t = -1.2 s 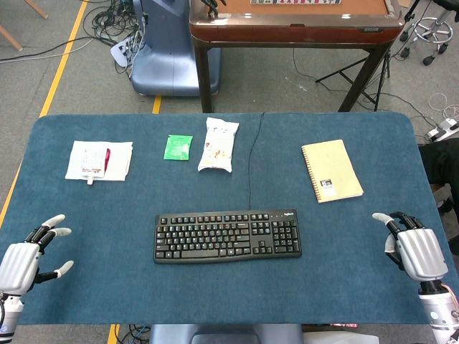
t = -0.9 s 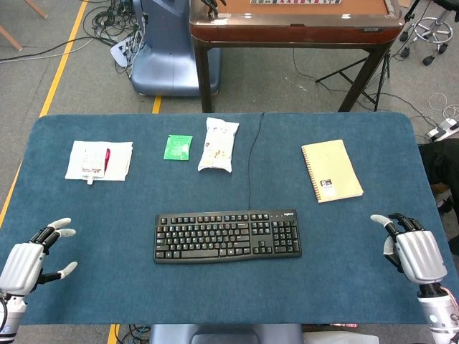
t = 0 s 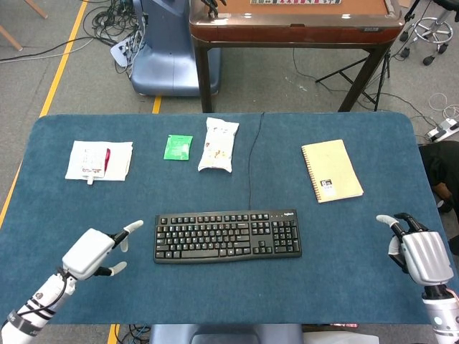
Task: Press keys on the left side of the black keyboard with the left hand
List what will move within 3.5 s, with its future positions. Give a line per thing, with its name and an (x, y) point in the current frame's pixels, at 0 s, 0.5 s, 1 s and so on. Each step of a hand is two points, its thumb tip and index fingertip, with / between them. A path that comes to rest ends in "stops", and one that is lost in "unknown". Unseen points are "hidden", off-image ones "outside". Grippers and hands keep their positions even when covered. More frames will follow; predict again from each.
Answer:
left robot hand: (125, 264)/(142, 222) (146, 267)/(170, 238) (161, 267)/(184, 242) (165, 263)/(188, 240) (161, 262)/(182, 240) (158, 262)/(178, 241) (156, 261)/(176, 240) (148, 258)/(168, 233)

